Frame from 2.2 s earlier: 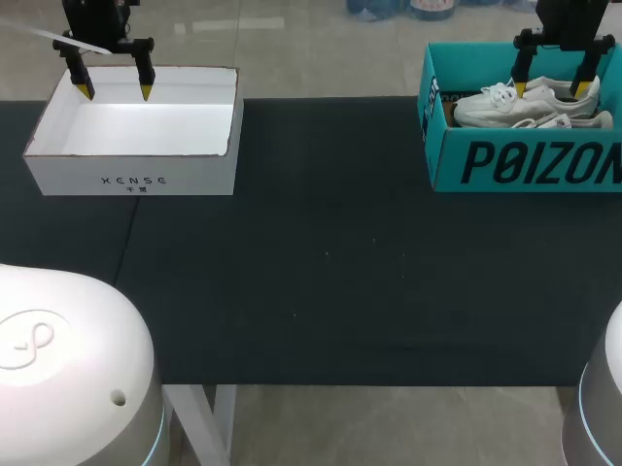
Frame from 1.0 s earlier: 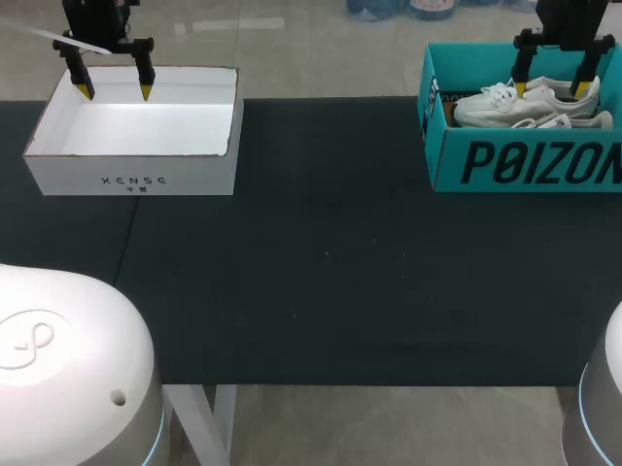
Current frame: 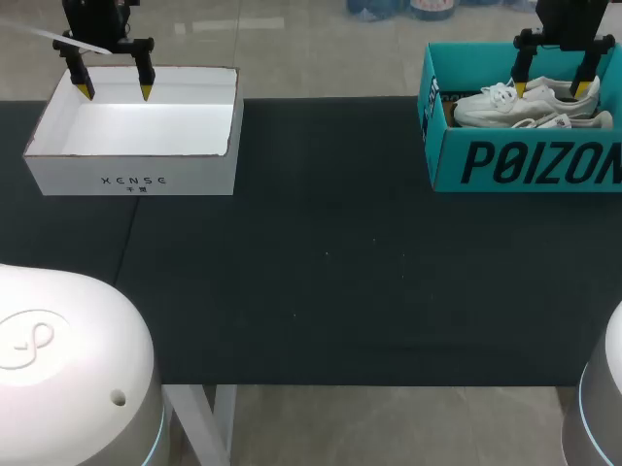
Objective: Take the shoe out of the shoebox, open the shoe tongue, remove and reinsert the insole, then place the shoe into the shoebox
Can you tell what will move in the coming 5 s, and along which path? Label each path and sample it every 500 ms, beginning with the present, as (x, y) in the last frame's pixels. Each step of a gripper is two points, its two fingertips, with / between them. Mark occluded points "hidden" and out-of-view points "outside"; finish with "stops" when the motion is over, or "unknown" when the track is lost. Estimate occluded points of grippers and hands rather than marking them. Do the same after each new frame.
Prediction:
white sneaker: (540, 138) (540, 138) (540, 138) (540, 138) (540, 138) (540, 138) (540, 137) (539, 137) (546, 122) (552, 98) (547, 82)
robot's right gripper: (520, 97)/(569, 96) (520, 97)/(569, 96) (560, 98)/(610, 96) (575, 113)/outside (583, 121)/outside (581, 127)/outside (590, 131)/(615, 129) (603, 129)/(607, 129) (615, 111)/(619, 111) outside outside

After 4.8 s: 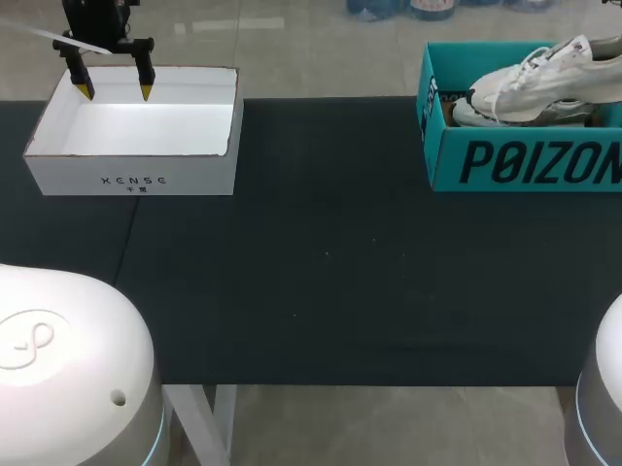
white sneaker: (554, 80) (535, 85) (491, 157) (435, 211) (397, 240) (378, 251) (371, 255) stops
robot's right gripper: outside (620, 45)/outside (577, 124)/(582, 125) (518, 195)/(523, 196) (476, 216)/(480, 217) (450, 228)/(455, 229) (442, 235)/(446, 236) (428, 232)/(462, 240) (446, 227)/(495, 222) (463, 242)/(498, 219) (475, 244)/(500, 211)

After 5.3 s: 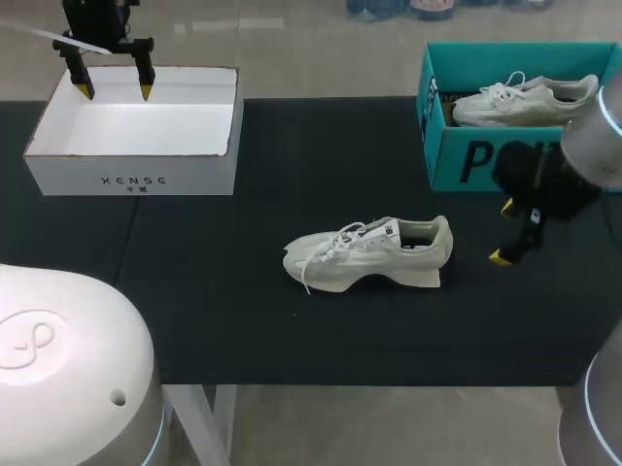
robot's right gripper: (496, 260)/(506, 219) (518, 271)/(502, 225) (524, 269)/(501, 223) (518, 269)/(496, 225) (522, 259)/(502, 218) (518, 273)/(500, 231) (502, 273)/(489, 232) (493, 267)/(483, 228) (473, 269)/(465, 230) (452, 276)/(445, 237) (439, 280)/(432, 242)

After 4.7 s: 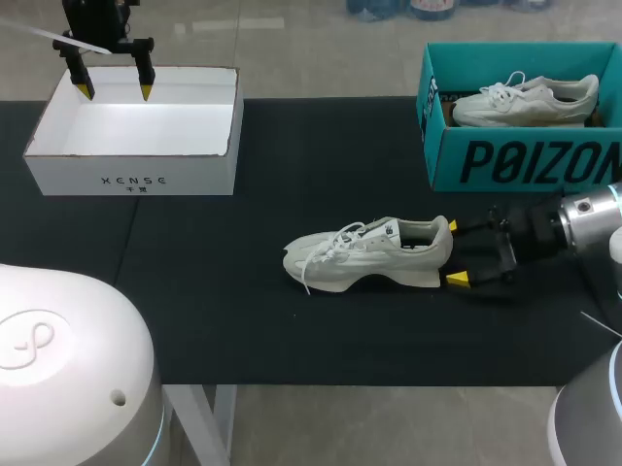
robot's left gripper: (96, 98)/(145, 98) (96, 98)/(145, 98) (96, 98)/(145, 98) (96, 98)/(145, 98) (96, 98)/(145, 98) (160, 122)/(209, 123) (247, 165)/(297, 165) (273, 171)/(323, 172) (284, 171)/(334, 172) (329, 195)/(379, 201) (355, 211)/(405, 219)
robot's right gripper: (447, 279)/(440, 240) (433, 280)/(426, 241) (428, 280)/(421, 242) stops

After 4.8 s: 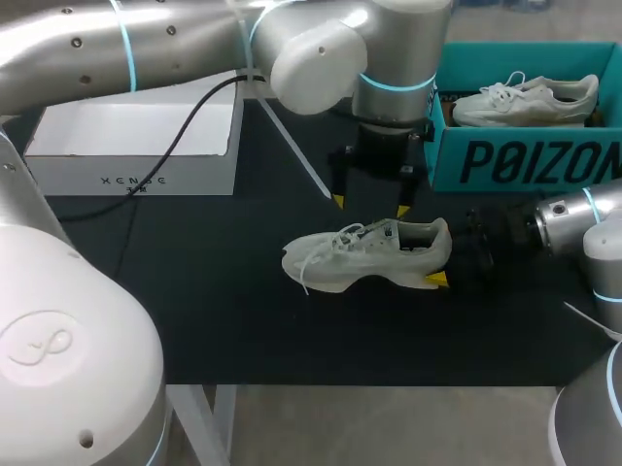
robot's left gripper: (346, 204)/(395, 211) (362, 220)/(410, 228) (357, 228)/(405, 235) (373, 234)/(389, 236) (366, 225)/(368, 225) (333, 236)/(335, 236) (316, 234)/(355, 231) (335, 232)/(345, 231) (328, 238)/(336, 237) (320, 206)/(365, 210) (330, 191)/(373, 217)

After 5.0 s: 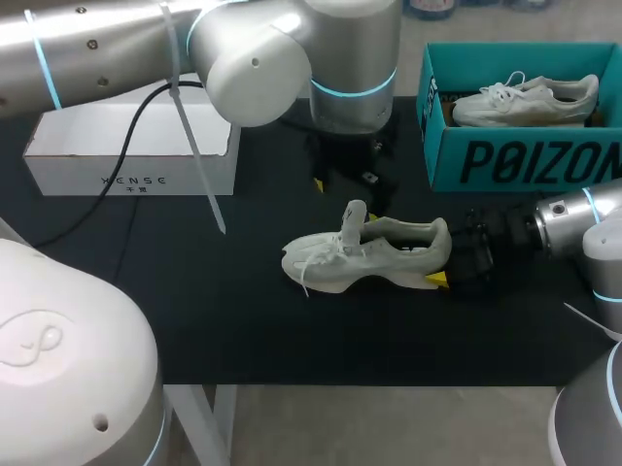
robot's left gripper: (330, 191)/(373, 217) (343, 173)/(367, 214) (379, 196)/(387, 213) (390, 232)/(390, 232) (390, 237)/(390, 237) (395, 255)/(395, 255) (392, 255)/(394, 261) (391, 259)/(393, 264) (393, 265)/(393, 265) (388, 265)/(388, 265) (384, 259)/(384, 259)

